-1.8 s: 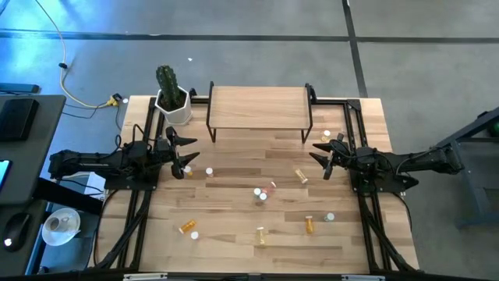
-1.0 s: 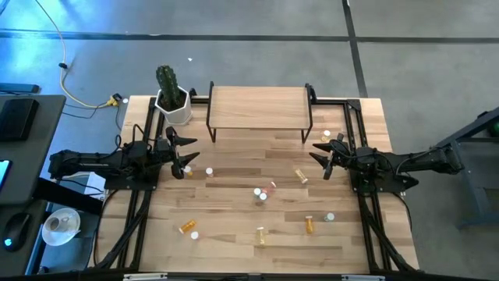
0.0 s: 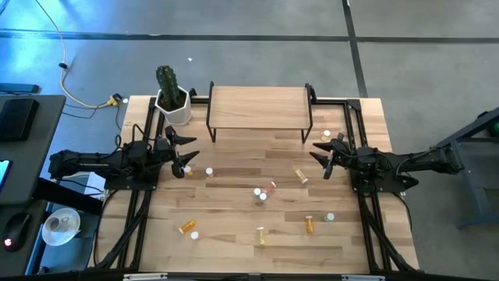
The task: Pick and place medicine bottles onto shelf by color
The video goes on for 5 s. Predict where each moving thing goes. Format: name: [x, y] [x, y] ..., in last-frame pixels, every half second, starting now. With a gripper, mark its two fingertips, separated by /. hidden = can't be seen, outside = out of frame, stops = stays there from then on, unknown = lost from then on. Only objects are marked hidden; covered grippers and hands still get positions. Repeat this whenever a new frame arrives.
robot's left gripper: [197, 140]/[200, 152] [198, 141]/[200, 152] [199, 144]/[200, 156] [190, 133]/[192, 145] stops
robot's right gripper: [309, 152]/[312, 144] [310, 151]/[312, 144] [312, 150]/[313, 141] [288, 167]/[288, 153] [270, 192]/[270, 178] [265, 197]/[265, 184] [263, 201]/[263, 188] [261, 203]/[262, 190] [261, 201]/[261, 192] [262, 201]/[262, 195] [265, 202]/[265, 196]

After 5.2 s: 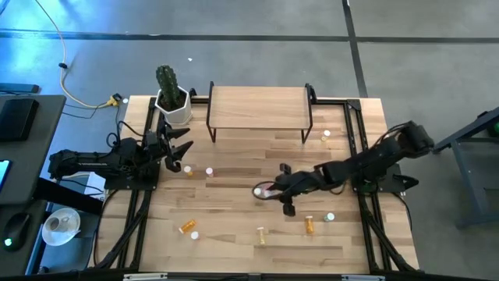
green medicine bottle with white cap: [267, 195] [282, 137] [304, 89] [304, 84] [299, 85] [295, 89] [293, 92] stops
robot's right gripper: [267, 195]/[267, 189] [282, 128]/[284, 123] [306, 85]/[310, 81] [300, 84]/[304, 82] [292, 87]/[296, 85] [292, 87]/[296, 85] [290, 90]/[294, 88] [290, 92]/[296, 89] [291, 86]/[298, 83] [294, 88]/[301, 83] [299, 93]/[305, 87]

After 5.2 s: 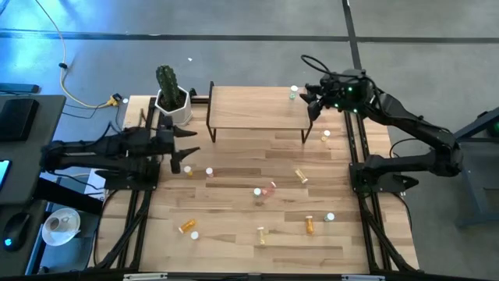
pink medicine bottle with white cap: [210, 173] [210, 173] [210, 173] [210, 173] [210, 173] [210, 172] [213, 169] [215, 133] [216, 76] hidden hidden
robot's left gripper: [199, 135]/[201, 148] [208, 153]/[208, 166] [210, 161]/[210, 173] [210, 164]/[210, 175] [211, 164]/[211, 176] [211, 167]/[211, 173] [212, 166]/[212, 172] [223, 132]/[223, 139] [213, 71]/[217, 77] [221, 71]/[224, 76] [221, 79]/[224, 83]
robot's right gripper: [300, 95]/[305, 89] [302, 101]/[308, 95] [302, 101]/[308, 95] [302, 101]/[308, 95] [302, 101]/[308, 95] [302, 101]/[308, 95] [302, 101]/[308, 95] [303, 102]/[308, 96] stops

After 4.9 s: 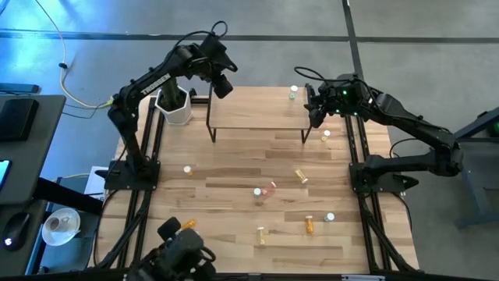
robot's left gripper: [220, 76]/[223, 81] [223, 82]/[226, 86] [223, 87]/[226, 92] [223, 87]/[226, 91] [221, 85]/[226, 93] [224, 81]/[230, 89] [229, 90]/[233, 99] [228, 113]/[231, 123] [226, 140]/[227, 150] [221, 164]/[221, 175] [206, 166]/[208, 176]
robot's right gripper: [304, 106]/[310, 99] [304, 106]/[310, 100] [304, 106]/[310, 100] [304, 106]/[310, 100] [304, 106]/[310, 100] [304, 106]/[310, 100] [300, 120]/[304, 113] [295, 141]/[298, 132] [289, 163]/[291, 154] [283, 166]/[286, 158] [278, 173]/[280, 164]

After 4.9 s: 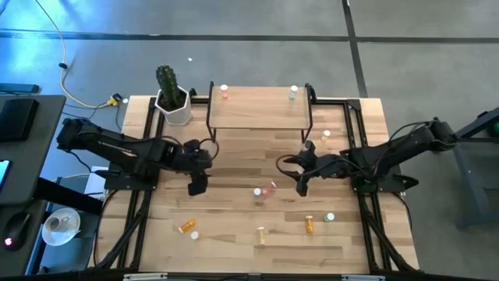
pale yellow medicine bottle: [301, 176] hidden hidden hidden [301, 176] hidden hidden hidden hidden hidden [284, 185]
robot's left gripper: [208, 165]/[209, 176] [201, 174]/[204, 184] [199, 177]/[202, 188] [199, 178]/[202, 189] [199, 179]/[202, 189] [199, 177]/[202, 188] [199, 177]/[202, 188] [199, 178]/[202, 188] [200, 178]/[202, 188] [200, 178]/[202, 189] [207, 182]/[209, 193]
robot's right gripper: [280, 172]/[282, 162] [273, 175]/[274, 165] [281, 187]/[282, 178] [287, 189]/[288, 180] [293, 171]/[296, 162] [301, 168]/[306, 162] [300, 176]/[307, 170] [301, 180]/[307, 174] [301, 180]/[305, 176] [301, 181]/[304, 178] [285, 189]/[287, 186]

